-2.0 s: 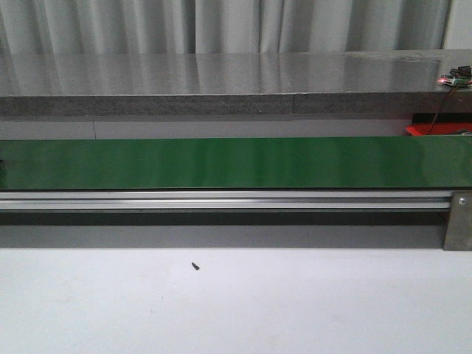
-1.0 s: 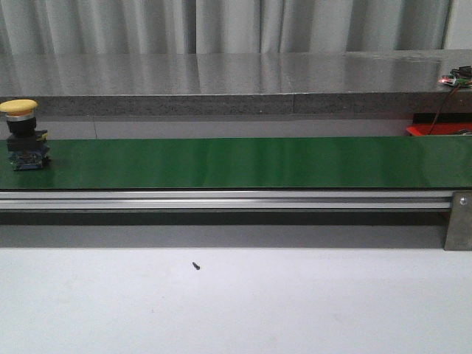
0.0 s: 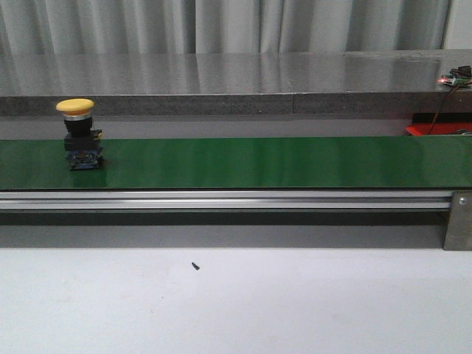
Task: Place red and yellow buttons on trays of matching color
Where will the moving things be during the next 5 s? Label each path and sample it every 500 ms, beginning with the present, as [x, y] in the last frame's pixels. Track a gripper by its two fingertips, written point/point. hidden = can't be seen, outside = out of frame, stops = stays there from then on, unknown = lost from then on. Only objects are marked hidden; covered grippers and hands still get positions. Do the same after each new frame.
yellow push button: [80, 134] [110, 134] [141, 134] [168, 134] [195, 133] [222, 133] [251, 133] [275, 133] [301, 133] [326, 132] [349, 131]
yellow push button: hidden hidden hidden hidden hidden hidden [1, 137] [16, 136] [38, 136] [63, 136] [88, 136]
robot's right gripper: outside outside outside outside outside outside outside outside [379, 53]/[427, 53] [317, 92]/[359, 92] [314, 119]/[338, 117]

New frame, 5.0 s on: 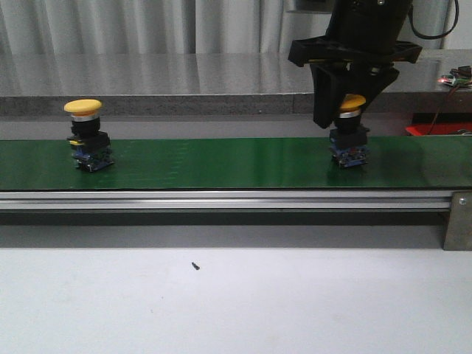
yellow push button: [349, 131] [395, 77] hidden hidden hidden hidden hidden hidden hidden hidden hidden
yellow push button: [88, 136] [114, 136] [139, 136] [163, 136] [190, 135] [217, 135] [243, 134] [272, 134] [299, 134] [325, 134] [350, 135]
robot's right gripper: [314, 119]/[338, 117] [358, 66]/[383, 64] outside outside outside outside outside outside [401, 117]/[445, 112] [326, 124]/[363, 117] [319, 131]/[345, 126]

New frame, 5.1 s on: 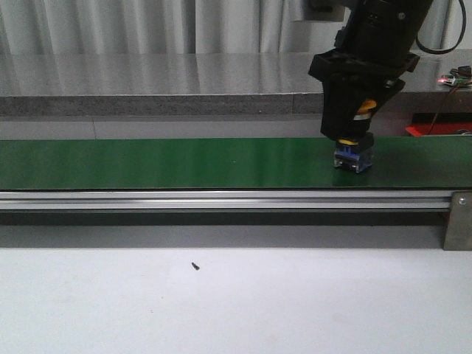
yellow push button: [355, 135] [383, 100] [471, 83] hidden hidden hidden hidden hidden hidden hidden hidden
robot's right gripper: [323, 130]/[342, 126] [350, 92]/[371, 90] outside outside outside outside outside outside outside outside outside

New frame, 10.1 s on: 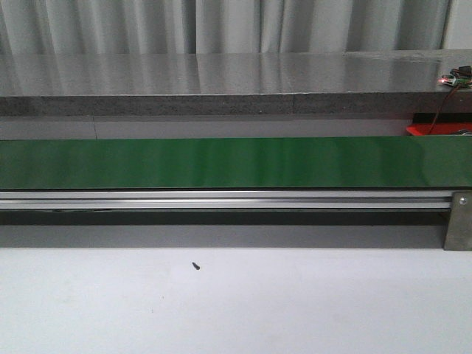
red push button: hidden hidden hidden hidden hidden [35, 139] [54, 138] [82, 138] [109, 138] [137, 138] [165, 138]

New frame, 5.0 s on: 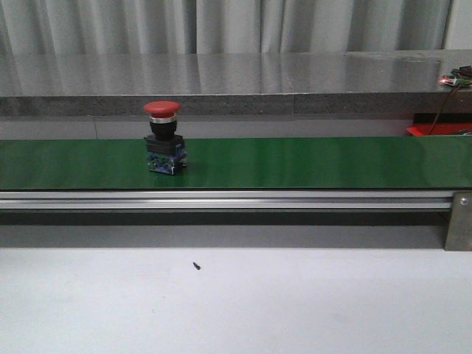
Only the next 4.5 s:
red push button: [165, 138] [195, 138] [225, 137] [255, 137] [282, 137] [307, 136] [324, 136] [373, 83] hidden hidden
red push button: hidden hidden [1, 133] [22, 132] [46, 132] [72, 131] [99, 131] [123, 131] [146, 131] [171, 131]
robot's right gripper: outside outside outside [390, 42]/[402, 44] [332, 100]/[356, 97] [299, 117]/[321, 114] [299, 128]/[313, 125] [342, 74]/[358, 74] outside outside

